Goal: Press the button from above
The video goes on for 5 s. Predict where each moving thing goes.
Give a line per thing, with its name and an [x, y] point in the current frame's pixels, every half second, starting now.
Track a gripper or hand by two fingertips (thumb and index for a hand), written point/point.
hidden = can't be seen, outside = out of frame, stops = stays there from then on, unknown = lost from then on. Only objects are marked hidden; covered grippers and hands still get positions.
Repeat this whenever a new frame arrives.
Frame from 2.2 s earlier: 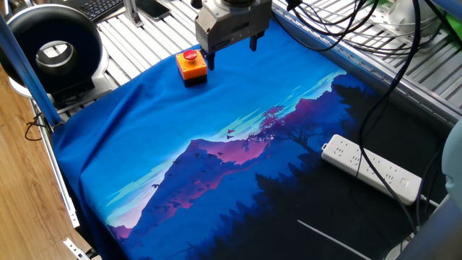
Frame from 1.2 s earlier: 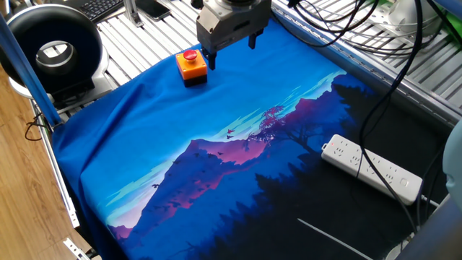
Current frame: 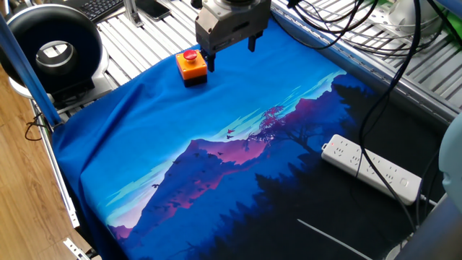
gripper: [229, 61]/[236, 57] [234, 60]/[237, 59] [239, 61]/[242, 60] [242, 61]/[245, 59] [245, 61]/[247, 59] [246, 60]/[249, 59] [246, 61]/[248, 60] [246, 62]/[249, 60] [248, 64]/[251, 62] stops

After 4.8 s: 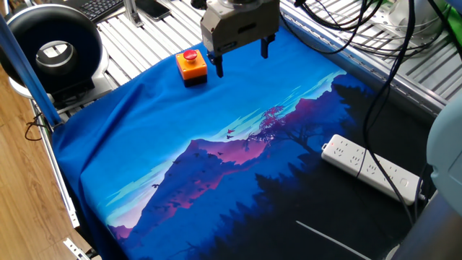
gripper: [243, 66]/[246, 65] [252, 64]/[254, 63] [255, 65]/[257, 64] [251, 66]/[254, 65] [248, 66]/[250, 64] [246, 66]/[249, 65] [245, 66]/[248, 65] [244, 68]/[246, 67] [242, 68]/[245, 67] [241, 67]/[244, 66] [239, 65]/[242, 64]

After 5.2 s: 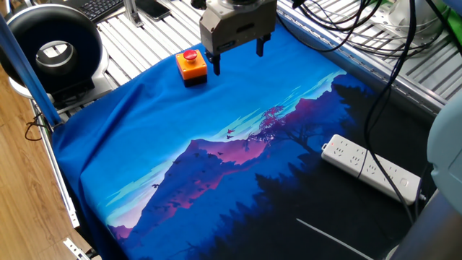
gripper: [239, 64]/[241, 63] [237, 62]/[240, 61] [235, 59]/[237, 58] [229, 56]/[231, 55] [223, 54]/[226, 54] [208, 57]/[232, 50] [217, 51]/[220, 50] [222, 47]/[225, 46] [215, 42]/[218, 41] [208, 43]/[211, 42] [209, 45]/[211, 44]

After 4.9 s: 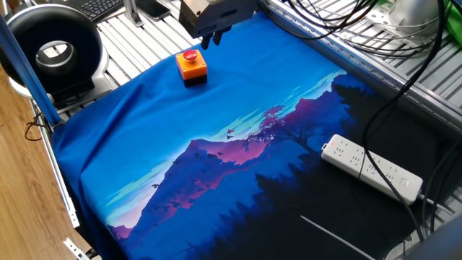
gripper: [209, 45]/[211, 44] [206, 45]/[208, 45] [207, 45]/[209, 44] [214, 40]/[217, 39] [214, 45]/[216, 44] [224, 50]/[226, 49] [227, 44]/[230, 43] [228, 44]/[231, 42] [227, 43]/[230, 42] [222, 41]/[225, 40] [222, 45]/[224, 44]

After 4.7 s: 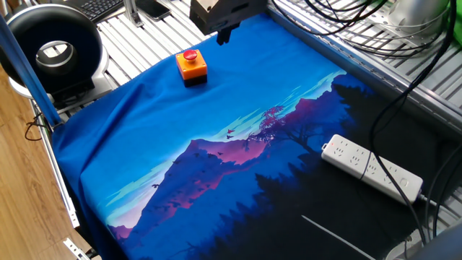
orange box with red push button: [191, 69] [191, 69] [191, 69] [191, 69] [191, 69] [191, 69] [191, 69] [191, 69] [191, 69] [191, 69] [197, 77]
human hand: outside outside outside outside outside outside outside outside outside [174, 62]/[186, 51] [176, 70]/[188, 61]
gripper: [221, 42]/[224, 41] [222, 46]/[224, 46] [220, 45]/[222, 44] [215, 41]/[218, 41] [217, 44]/[220, 43] [203, 23]/[206, 22] [194, 17]/[196, 16] [186, 18]/[189, 17] [184, 21]/[186, 20] [180, 22]/[182, 20] [176, 25]/[178, 23]

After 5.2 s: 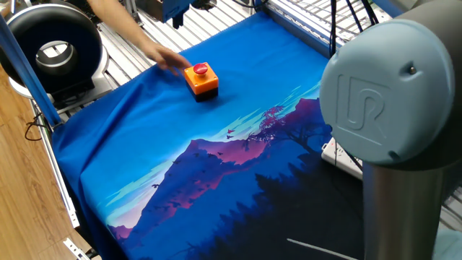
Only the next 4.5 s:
gripper: [176, 25]/[178, 24] [177, 26]/[179, 24] [181, 20]/[183, 18] [180, 27]/[182, 26] [183, 37]/[185, 36] [189, 40]/[191, 39] [189, 41]/[191, 40] stops

